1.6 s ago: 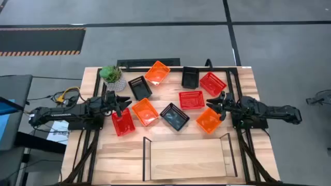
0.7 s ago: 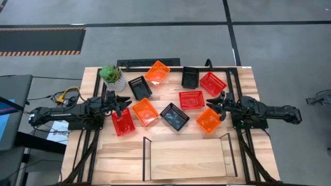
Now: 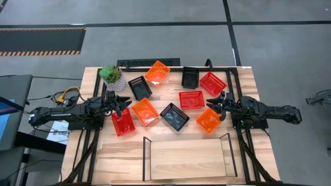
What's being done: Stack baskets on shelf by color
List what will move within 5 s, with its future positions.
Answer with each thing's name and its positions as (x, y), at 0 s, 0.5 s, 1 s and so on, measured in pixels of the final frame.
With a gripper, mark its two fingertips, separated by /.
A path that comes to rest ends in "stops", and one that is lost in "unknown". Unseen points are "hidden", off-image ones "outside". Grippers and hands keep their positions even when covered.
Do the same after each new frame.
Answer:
robot's left gripper: (130, 99)/(132, 102) (130, 99)/(132, 102) (130, 99)/(132, 102) (130, 99)/(132, 102) (130, 98)/(132, 101) (130, 98)/(131, 98) (129, 96)/(130, 96) (128, 94)/(129, 94) (127, 91)/(125, 91) (125, 97)/(127, 98) (116, 106)/(121, 109)
robot's right gripper: (206, 104)/(207, 100) (206, 104)/(207, 100) (206, 104)/(207, 100) (206, 104)/(207, 100) (206, 104)/(207, 100) (207, 104)/(207, 100) (207, 103)/(206, 101) (207, 102)/(207, 101) (217, 93)/(215, 91) (213, 91)/(215, 89) (210, 96)/(213, 94)

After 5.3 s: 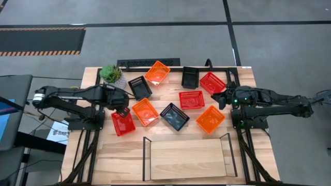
red plastic basket: (123, 122) (124, 122) (124, 123) (129, 121) (140, 117) (151, 113) (173, 120) (196, 134) (193, 153) (188, 156) (190, 159)
robot's left gripper: (118, 104)/(123, 108) (123, 105)/(126, 110) (119, 111)/(122, 115) (119, 116)/(119, 116) (117, 112)/(117, 112) (128, 96)/(128, 96) (164, 109)/(164, 109) (189, 123)/(189, 123) (189, 141)/(189, 141) (185, 143)/(185, 144) (186, 137)/(187, 143)

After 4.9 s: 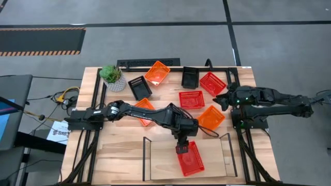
red plastic basket: (190, 159) (190, 159) (190, 159) (190, 159) (191, 158) (198, 156) (205, 153) (207, 153) stops
robot's left gripper: (186, 139)/(187, 145) (177, 118)/(178, 126) (155, 97)/(158, 103) (143, 110)/(143, 110) (132, 135)/(132, 135) (133, 144)/(133, 144) (134, 146)/(134, 146) (139, 146)/(139, 146) (140, 144)/(140, 144) stops
robot's right gripper: (212, 99)/(215, 97) (199, 107)/(201, 103) (180, 135)/(181, 132) (181, 149)/(181, 149) (192, 152)/(192, 152) (204, 152)/(204, 152) (215, 149)/(215, 149) (206, 153)/(206, 153) (190, 151)/(190, 151) (192, 153)/(192, 153) (192, 154)/(193, 154)

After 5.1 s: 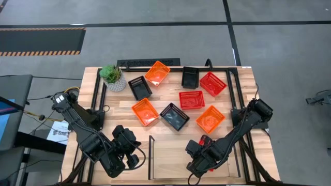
robot's left gripper: (141, 144)/(141, 144) (141, 144)/(141, 144) (141, 144)/(141, 144) (141, 144)/(141, 144) (141, 144)/(141, 144) (141, 144)/(141, 144) (147, 130)/(149, 134) (167, 96)/(171, 102) (177, 90)/(180, 95) (181, 96)/(185, 100) (179, 98)/(184, 101)
robot's right gripper: (193, 154)/(193, 154) (194, 155)/(195, 155) (187, 155)/(187, 155) (194, 161)/(194, 161) (198, 165)/(198, 165) (203, 171)/(203, 171) (201, 163)/(201, 162) (203, 148)/(207, 142) (213, 132)/(216, 125) (220, 112)/(223, 109) (217, 121)/(218, 117)

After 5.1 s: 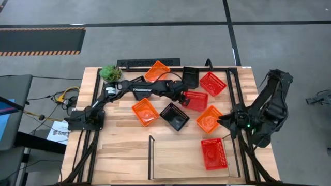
red plastic basket: (195, 101) (195, 101) (196, 101) (200, 100) (207, 122) (214, 141) (213, 149) (214, 151) (215, 152) stops
robot's left gripper: (179, 98)/(184, 100) (183, 97)/(186, 98) (183, 99)/(184, 99) (188, 94)/(188, 94) (198, 111)/(198, 111) (207, 128)/(207, 128) (206, 136)/(206, 136) (207, 137)/(207, 137) (209, 137)/(209, 137) (210, 140)/(210, 140) (209, 138)/(210, 141)
robot's right gripper: (217, 121)/(219, 118) (217, 122)/(219, 118) (217, 122)/(219, 118) (218, 120)/(220, 117) (228, 97)/(228, 95) (228, 94)/(228, 91) (227, 97)/(227, 94) stops

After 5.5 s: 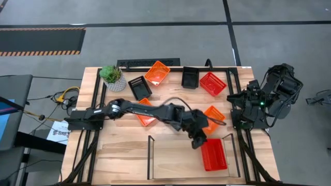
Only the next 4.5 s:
robot's left gripper: (206, 138)/(207, 141) (194, 135)/(194, 135) (168, 121)/(168, 121) (163, 127)/(163, 127) (163, 126)/(163, 126) (166, 99)/(168, 103) (160, 98)/(165, 105) stops
robot's right gripper: (227, 99)/(227, 97) (217, 123)/(218, 119) (205, 151)/(205, 150) (204, 156)/(204, 156) (204, 146)/(204, 145) (210, 107)/(212, 106) (207, 93)/(212, 88) (209, 94)/(213, 89) (210, 96)/(212, 94) (211, 93)/(211, 93)

